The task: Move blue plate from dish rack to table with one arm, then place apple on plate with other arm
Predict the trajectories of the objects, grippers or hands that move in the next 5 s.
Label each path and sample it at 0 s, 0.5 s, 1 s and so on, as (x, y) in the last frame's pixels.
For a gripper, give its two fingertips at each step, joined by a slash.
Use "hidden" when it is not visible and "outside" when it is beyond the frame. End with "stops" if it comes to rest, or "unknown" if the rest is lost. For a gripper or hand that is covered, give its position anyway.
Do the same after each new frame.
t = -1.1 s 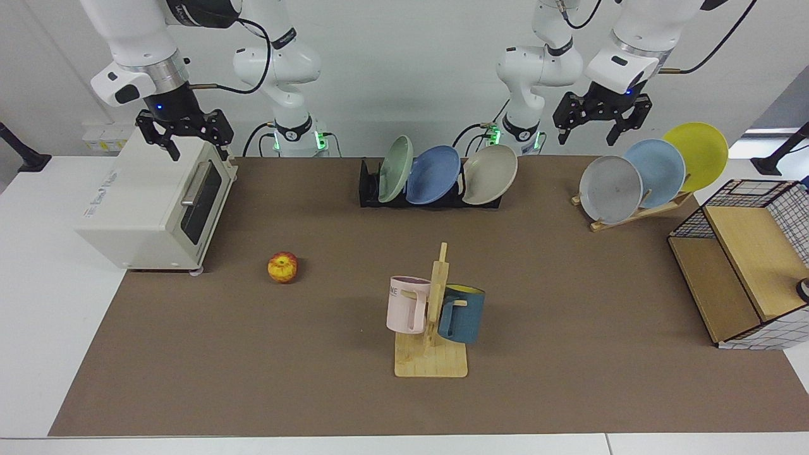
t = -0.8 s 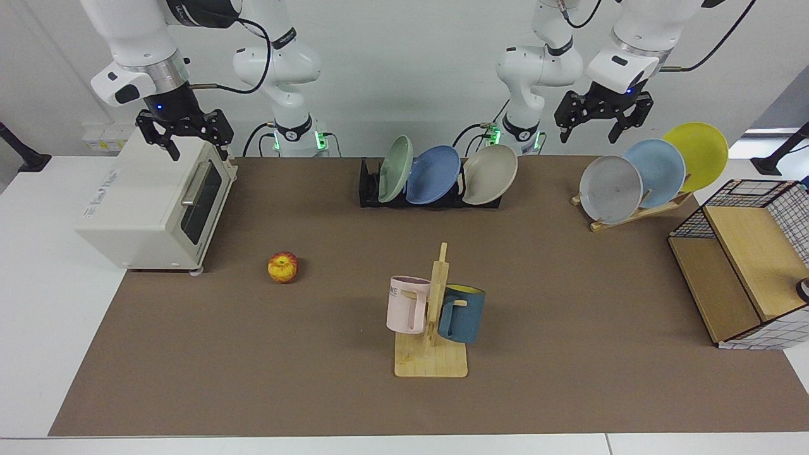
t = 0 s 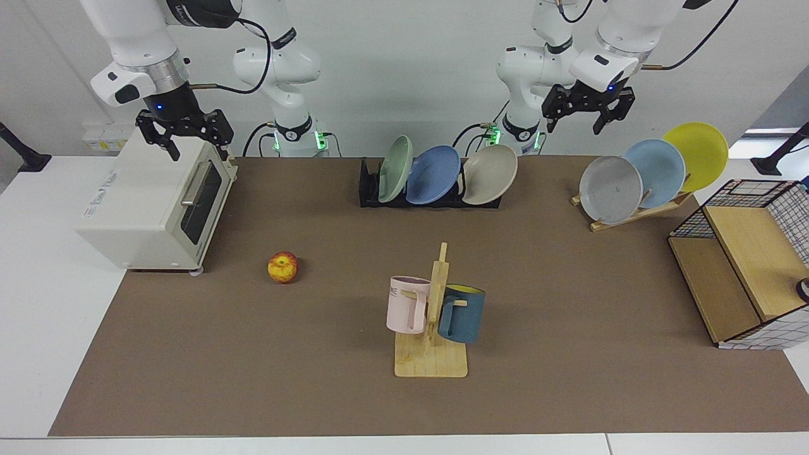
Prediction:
blue plate: (432, 174) (432, 174) (432, 174) (432, 174) (434, 172) (437, 169) (453, 179) (461, 211) (439, 240) (420, 249) (412, 253)
red-yellow apple: (282, 267) (282, 267) (282, 267) (282, 267) (283, 267) (285, 267) (286, 267) (286, 265) (285, 261) (297, 257) (323, 254)
robot's left gripper: (554, 131)/(597, 132) (515, 127)/(553, 133) (453, 151)/(485, 160) (437, 161)/(465, 169) (444, 165)/(452, 167) (456, 160)/(461, 161) (488, 180)/(493, 181) (477, 225)/(481, 227) (457, 233)/(461, 234) (438, 239)/(451, 243) (450, 230)/(481, 237)
robot's right gripper: (181, 160)/(226, 160) (182, 160)/(227, 160) (203, 164)/(248, 161) (226, 209)/(269, 204) (256, 264)/(294, 254) (278, 283)/(312, 272) (273, 283)/(307, 272) (277, 276)/(304, 268) (270, 271)/(299, 264) (273, 271)/(304, 266) (323, 262)/(352, 260)

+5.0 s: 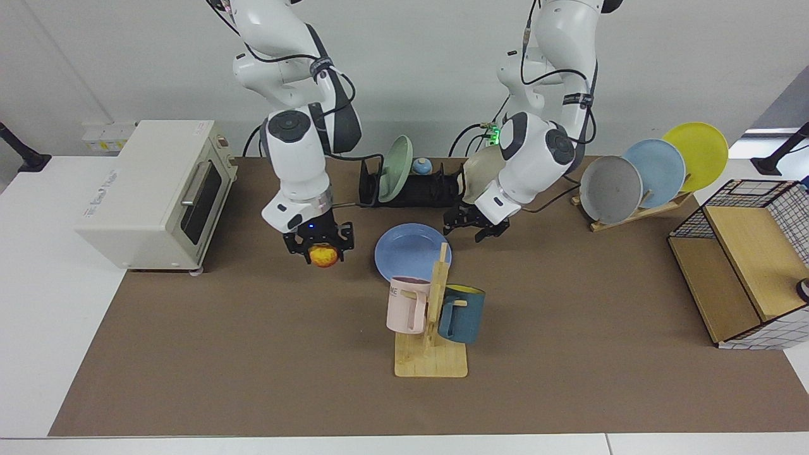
red-yellow apple: (324, 254) (379, 243) (415, 238) (415, 239) stops
robot's left gripper: (452, 230)/(483, 236) (499, 195)/(538, 198) (530, 163)/(573, 163) (566, 153)/(611, 153) (561, 151)/(606, 152) (565, 150)/(611, 154) (568, 148)/(616, 155) stops
robot's right gripper: (325, 261)/(354, 260) (389, 243)/(416, 244) (405, 246)/(430, 246) (404, 247)/(429, 247) (401, 253)/(426, 253) (398, 252)/(431, 253) (352, 246)/(389, 247) (290, 220)/(331, 217) (225, 192)/(267, 185) (189, 186)/(232, 182) (187, 188)/(231, 184)

